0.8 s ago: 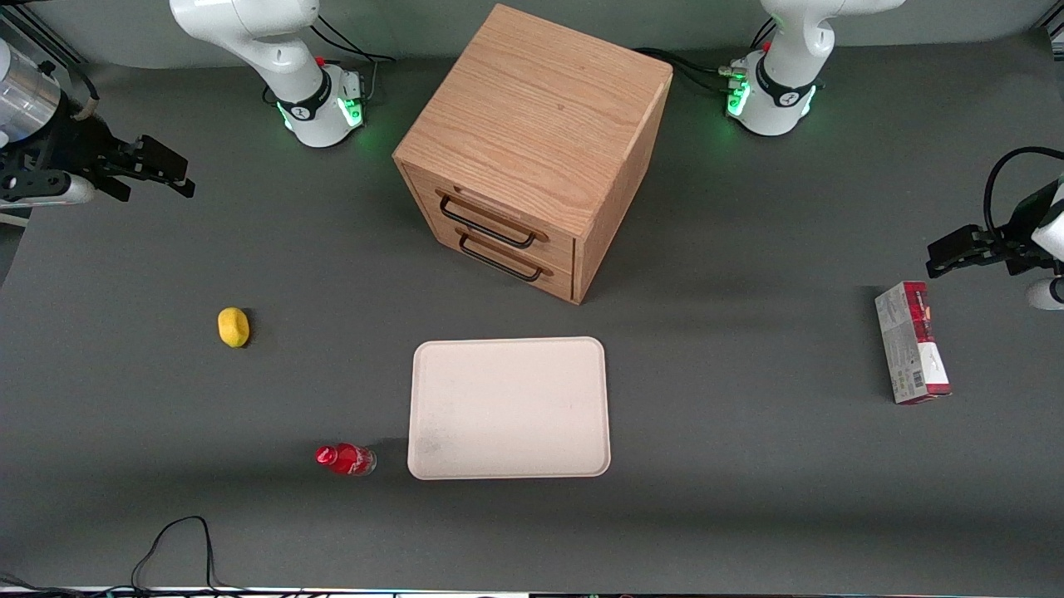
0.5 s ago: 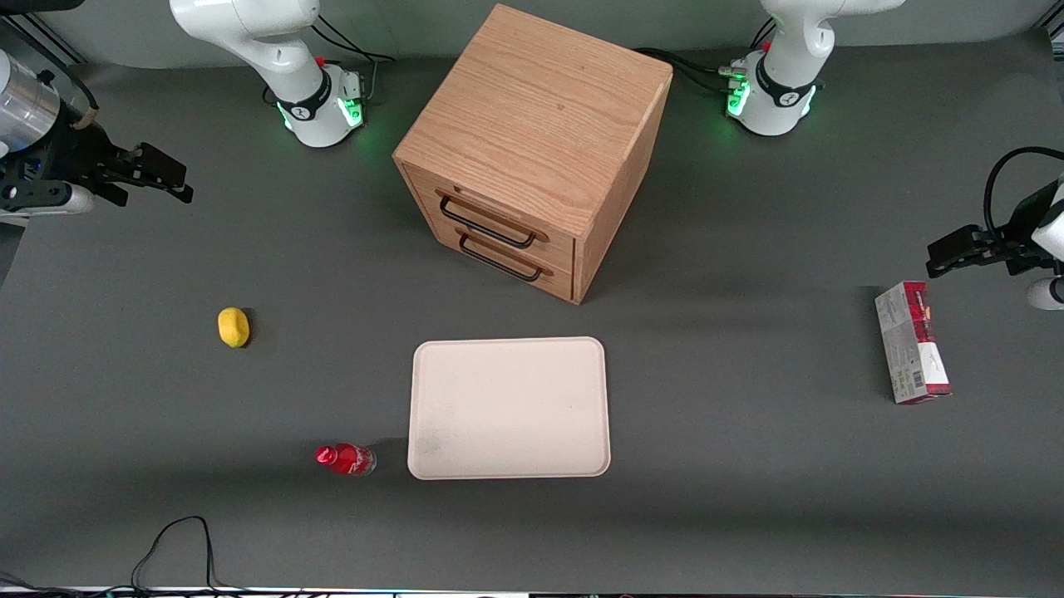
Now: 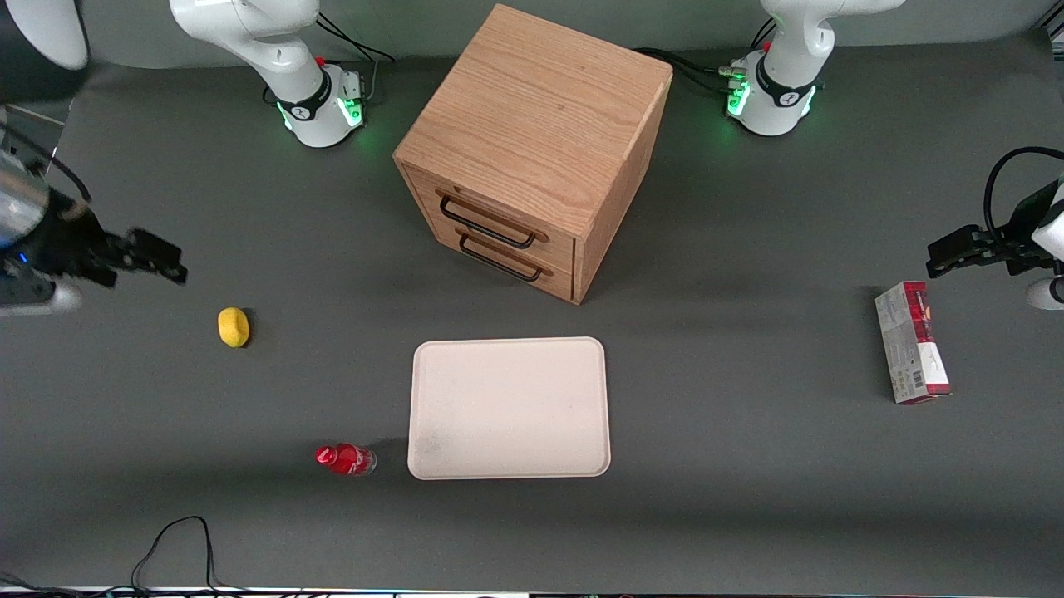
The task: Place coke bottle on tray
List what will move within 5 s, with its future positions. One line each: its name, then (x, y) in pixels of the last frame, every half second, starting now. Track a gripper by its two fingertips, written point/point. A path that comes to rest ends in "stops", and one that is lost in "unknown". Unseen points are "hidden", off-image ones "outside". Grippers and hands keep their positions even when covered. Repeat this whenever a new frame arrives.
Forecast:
red coke bottle: (346, 458) (346, 458) (346, 458) (346, 458) (346, 458) (346, 458) (345, 454) (342, 444) (339, 433) (378, 436) (424, 441)
gripper: (122, 284)/(186, 281) (219, 392)/(279, 383) (260, 427)/(316, 420) (295, 460)/(347, 453) (300, 462)/(348, 456) (314, 459)/(350, 455) (325, 459)/(342, 456) (283, 445)/(303, 442) (294, 422)/(316, 417) (375, 412)/(395, 405) (407, 431)/(426, 423)

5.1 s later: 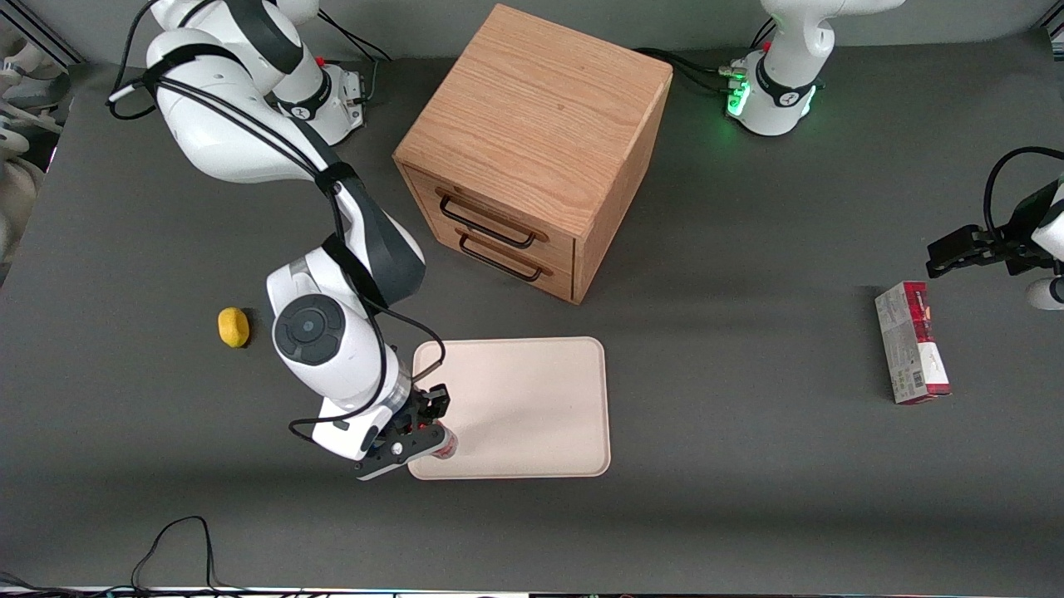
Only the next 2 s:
gripper: (414, 433)/(432, 425) (418, 441)/(436, 433) (411, 444)/(445, 431) (374, 443)/(428, 426) (257, 359)/(315, 351)

